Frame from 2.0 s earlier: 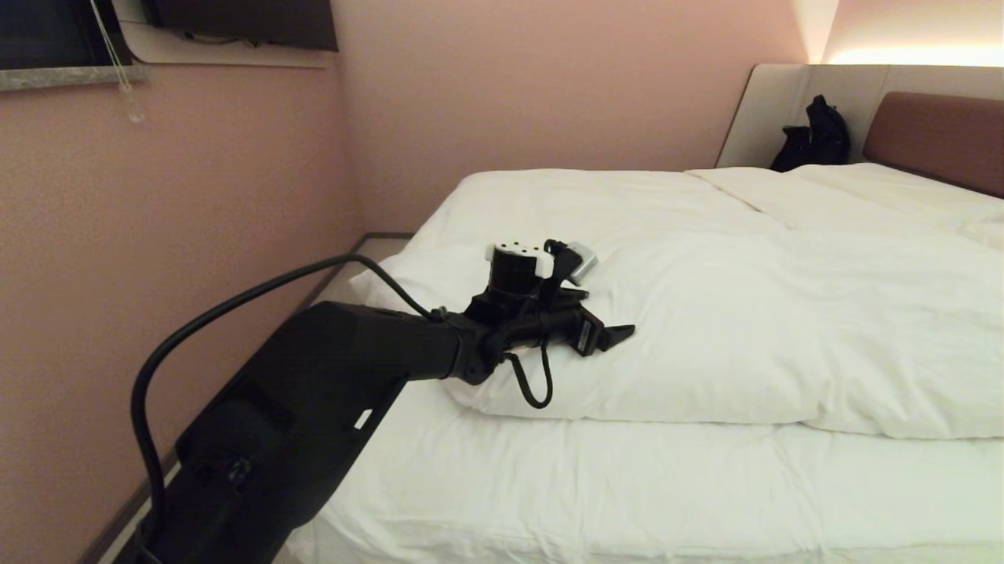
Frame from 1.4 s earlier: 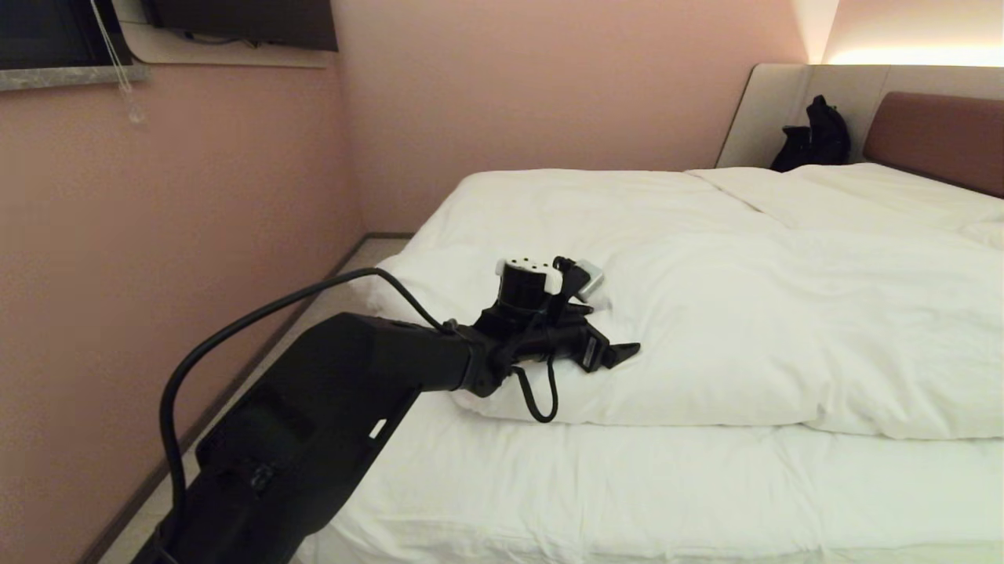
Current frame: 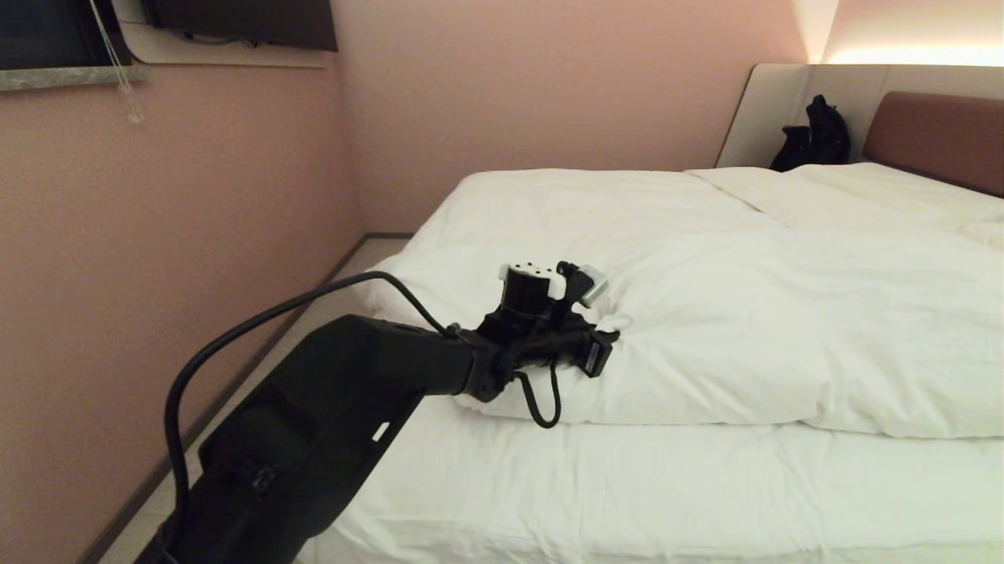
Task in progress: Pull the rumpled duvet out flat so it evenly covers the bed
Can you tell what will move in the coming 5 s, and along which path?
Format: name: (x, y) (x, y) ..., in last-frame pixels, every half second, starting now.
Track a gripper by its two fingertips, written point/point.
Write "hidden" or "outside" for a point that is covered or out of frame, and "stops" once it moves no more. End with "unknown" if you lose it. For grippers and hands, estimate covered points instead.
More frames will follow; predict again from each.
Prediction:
white duvet: (715, 299) (715, 313) (714, 339) (713, 364) stops
robot's left gripper: (618, 330)/(621, 332) (619, 405)/(621, 407) (602, 507)/(605, 512) outside outside outside (616, 552)/(618, 555) (613, 555)/(615, 558) (596, 521)/outside (584, 444)/(647, 517) (509, 309)/(581, 349)

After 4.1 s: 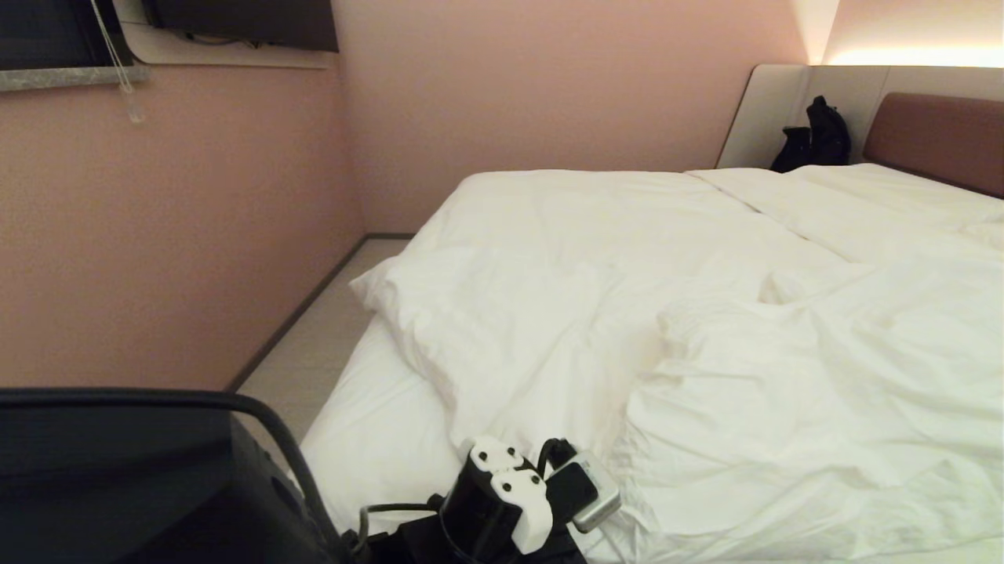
robot's left gripper: (595, 510)/outside (571, 409)/(639, 478) (492, 279)/(559, 308) (492, 214)/(496, 215) (501, 222)/(503, 222) (506, 267)/(508, 267) (503, 287)/(505, 287) (491, 292)/(510, 295) (488, 285)/(526, 295) (492, 303)/(534, 317) (489, 324)/(532, 340)

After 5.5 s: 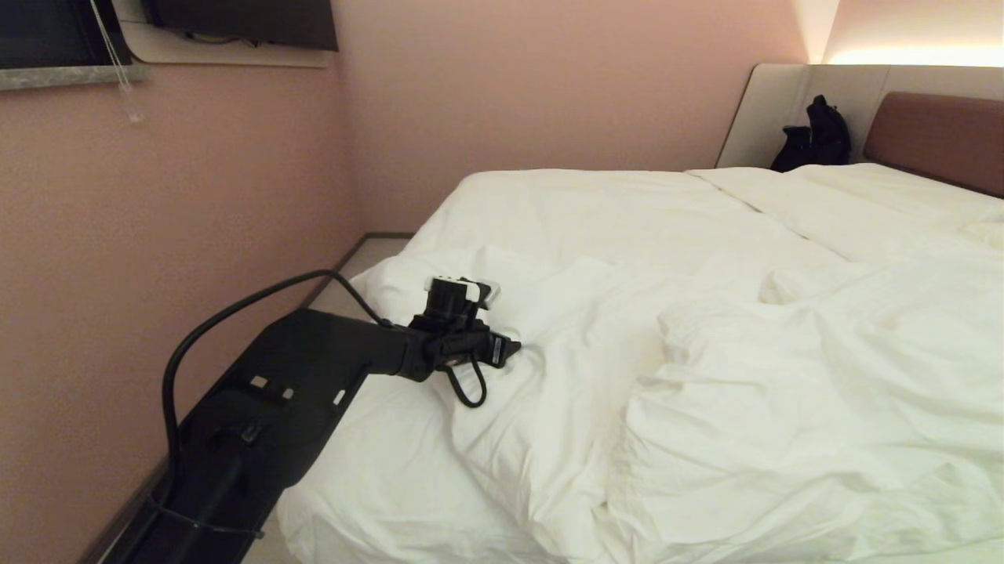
white duvet: (712, 363) (712, 363) (712, 364) (707, 365) (698, 368) (687, 373) stops
robot's left gripper: (493, 334)/(524, 345) (509, 336)/(510, 336) (508, 323)/(509, 324) (486, 328)/(487, 328) (423, 328)/(425, 328) (358, 390)/(360, 391) (342, 442)/(344, 443) (347, 412)/(349, 413) (385, 301)/(387, 301) (481, 265)/(482, 266) (524, 280)/(541, 288)

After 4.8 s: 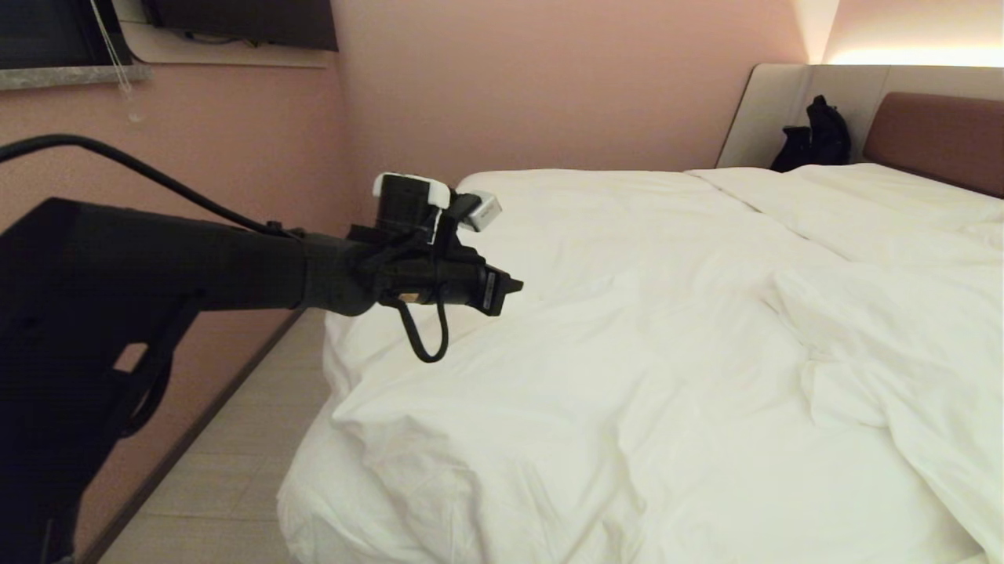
robot's left gripper: (519, 281)/(523, 282) (529, 281)/(558, 297) (530, 298)/(568, 322) (528, 271)/(571, 298) (526, 248)/(570, 288) (543, 267)/(590, 295) (550, 291)/(596, 314) (551, 318)/(596, 342) (558, 337)/(601, 365) (561, 345)/(596, 367) (576, 351)/(579, 352)

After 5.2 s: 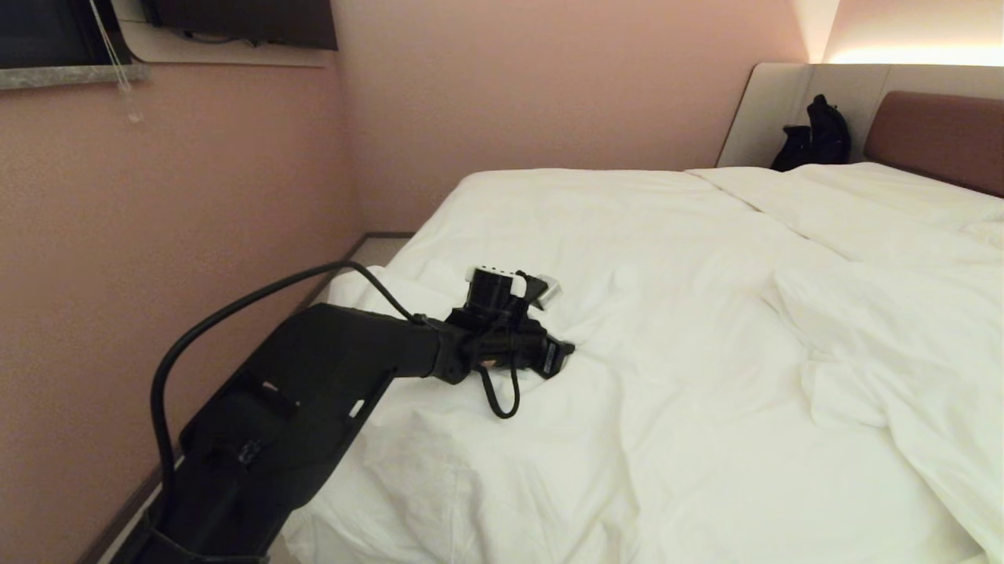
white duvet: (682, 376) (677, 377) (670, 378) (658, 377) (644, 378) (634, 385) stops
robot's left gripper: (573, 344)/(575, 345) (535, 338)/(537, 339) (485, 313)/(488, 314) (380, 303)/(383, 303) (295, 346)/(298, 346) (261, 421)/(264, 422) (236, 468)/(243, 468) (205, 468)/(259, 469) (196, 412)/(259, 422) (255, 323)/(289, 322) (316, 276)/(318, 276)

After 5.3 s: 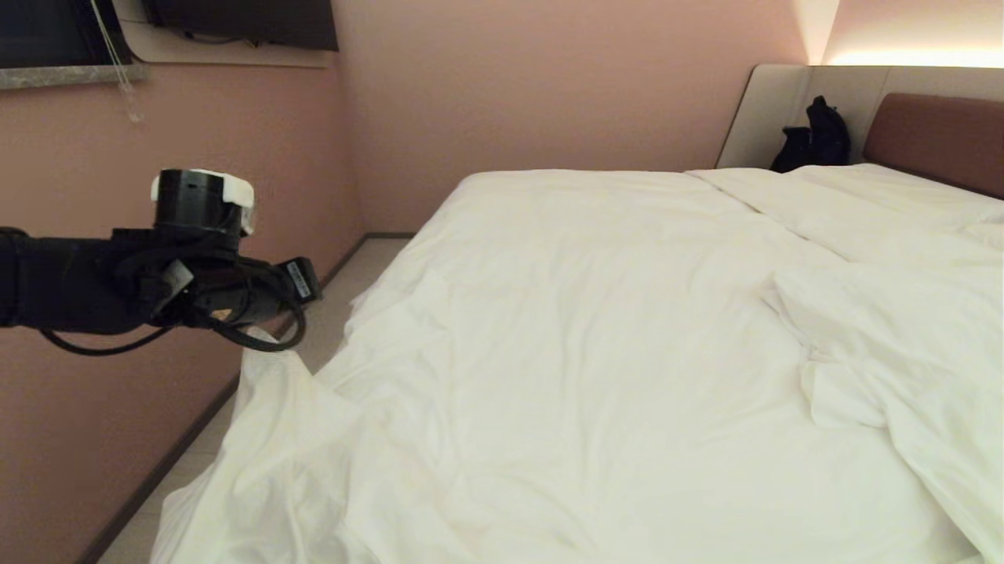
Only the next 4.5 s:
robot's left gripper: (310, 293)/(312, 292) (289, 297)/(291, 296) (256, 302)/(258, 301) (209, 314)/(211, 312) (77, 325)/(80, 323) outside outside outside outside outside

